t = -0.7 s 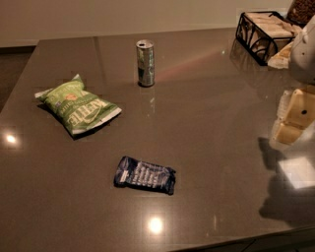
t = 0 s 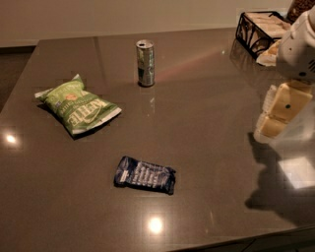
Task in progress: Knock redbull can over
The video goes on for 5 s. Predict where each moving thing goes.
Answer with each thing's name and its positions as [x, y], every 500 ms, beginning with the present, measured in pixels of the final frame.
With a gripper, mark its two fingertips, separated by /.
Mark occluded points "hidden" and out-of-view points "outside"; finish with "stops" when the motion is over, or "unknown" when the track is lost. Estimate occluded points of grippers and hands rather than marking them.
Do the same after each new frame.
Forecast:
slim silver Red Bull can: [146, 64] [146, 64] [146, 64] [146, 64] [146, 64] [146, 64] [146, 64] [146, 64] [148, 62] [154, 61] [166, 63]
robot gripper: [261, 138]/[259, 60] [220, 120]/[234, 55] [176, 102]/[205, 45] [150, 92]/[186, 39] [136, 82]/[174, 35] [128, 74]/[169, 32] [125, 67]/[163, 31] [130, 62]/[153, 41] [136, 57]/[150, 45] [143, 54]/[152, 46] [155, 58]/[161, 49]

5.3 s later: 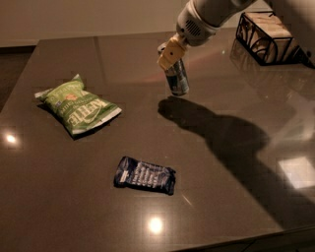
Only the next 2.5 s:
slim silver Red Bull can: [174, 69] [174, 84] [173, 94] [171, 102] [169, 107] [166, 115]
robot gripper: [162, 66]/[168, 56] [162, 84]/[167, 71] [162, 97]/[165, 83] [161, 108]/[164, 92] [160, 114]/[162, 98] [163, 131]/[162, 101]

